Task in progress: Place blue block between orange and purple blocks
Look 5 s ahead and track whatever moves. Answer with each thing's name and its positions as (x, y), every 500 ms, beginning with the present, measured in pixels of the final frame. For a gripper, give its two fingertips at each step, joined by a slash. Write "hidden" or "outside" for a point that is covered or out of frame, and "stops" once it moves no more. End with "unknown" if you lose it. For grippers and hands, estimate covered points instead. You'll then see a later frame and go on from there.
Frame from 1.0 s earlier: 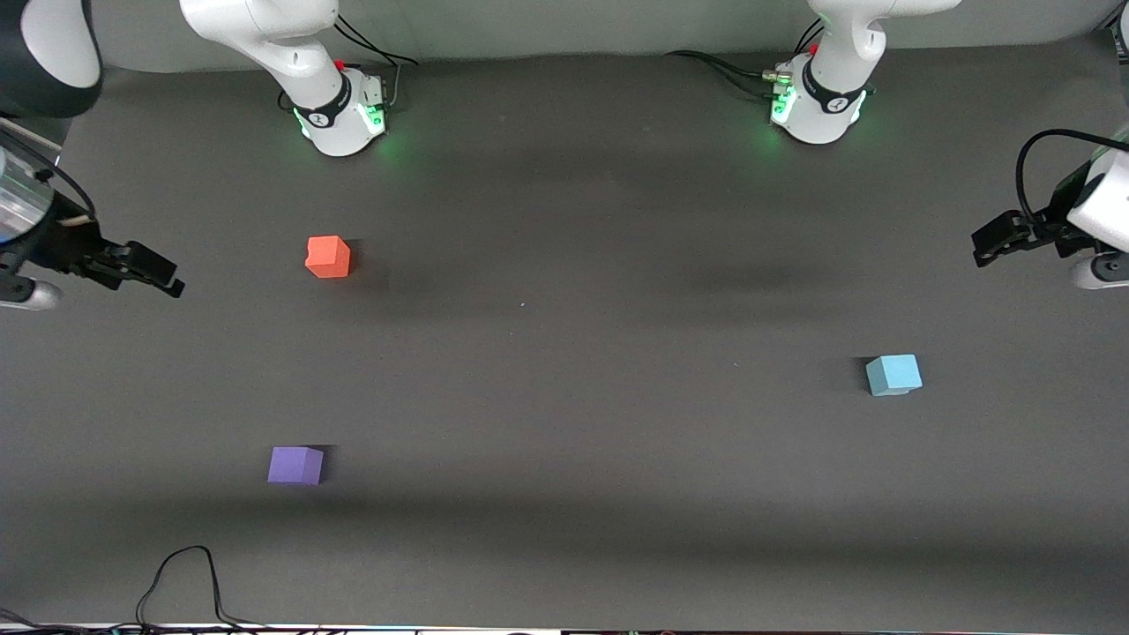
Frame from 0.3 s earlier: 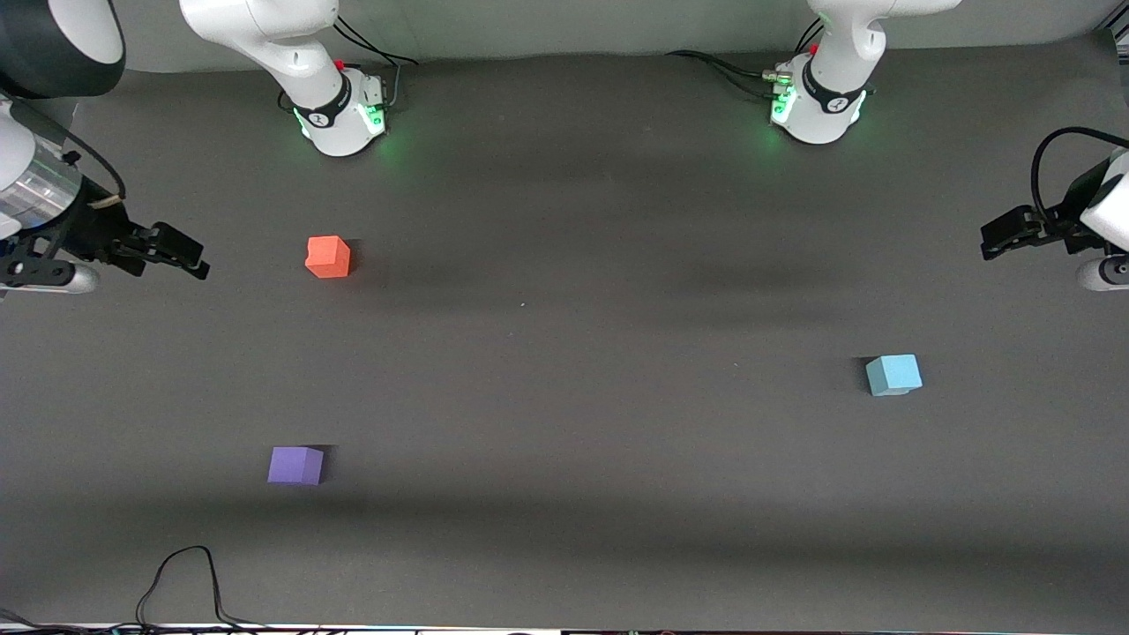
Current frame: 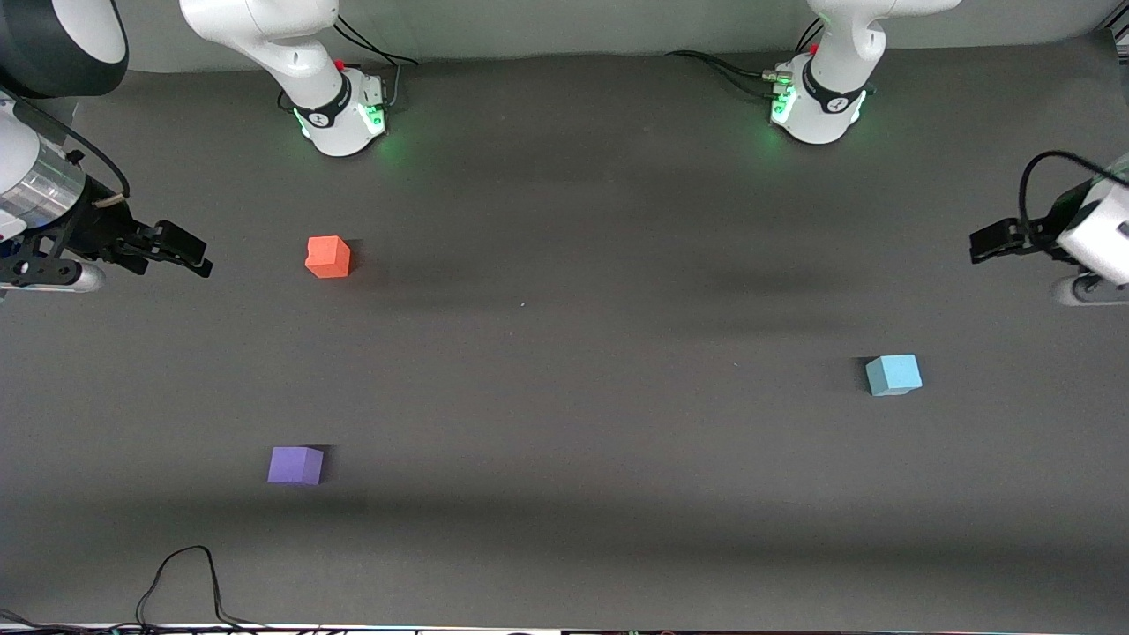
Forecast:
light blue block: (894, 374) (894, 374) (894, 374) (894, 374) (912, 355) (990, 273) (910, 266) (713, 315) hidden (519, 328) (519, 328)
robot's left gripper: (975, 257)/(1048, 253) (920, 312)/(978, 310) (878, 353)/(926, 350) (865, 363)/(911, 360) (879, 366)/(908, 363) (972, 268)/(1005, 265) (940, 215)/(977, 211) (696, 294)/(726, 282) (542, 352)/(566, 338) (498, 328)/(525, 315) (564, 378)/(607, 348)
robot's right gripper: (148, 269)/(208, 271) (147, 269)/(206, 271) (146, 269)/(205, 271) (148, 268)/(206, 271) (152, 268)/(210, 271) (150, 270)/(208, 273) (150, 271)/(208, 274) (150, 271)/(208, 274) (150, 271)/(209, 274) (151, 271)/(209, 274) (183, 276)/(243, 275)

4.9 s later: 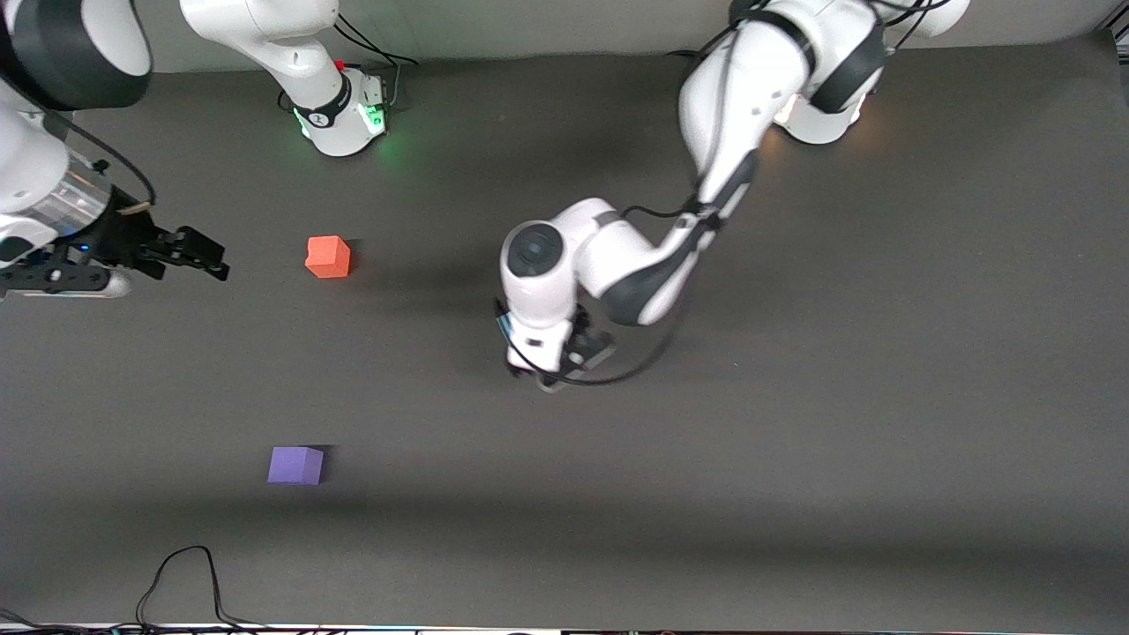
light blue block: (519, 328) (519, 328) (519, 328) (519, 328) (519, 328) (512, 332) (431, 357) (358, 361) (321, 360) stops
robot's left gripper: (529, 369)/(570, 341) (807, 377)/(866, 349) (940, 301)/(1008, 288) (949, 243)/(1014, 229) (917, 242)/(980, 231) (920, 251)/(982, 239) (917, 247)/(978, 236) (915, 245)/(976, 234) (920, 245)/(982, 234) (947, 229)/(1016, 217) (970, 250)/(1042, 238)
robot's right gripper: (166, 274)/(225, 275) (319, 307)/(377, 290) (431, 330)/(481, 307) (477, 349)/(522, 328) (502, 340)/(543, 322) (506, 337)/(531, 327) (418, 361)/(448, 359) (311, 369)/(341, 368) (299, 363)/(326, 361) (302, 362)/(331, 360) (255, 360)/(305, 358)

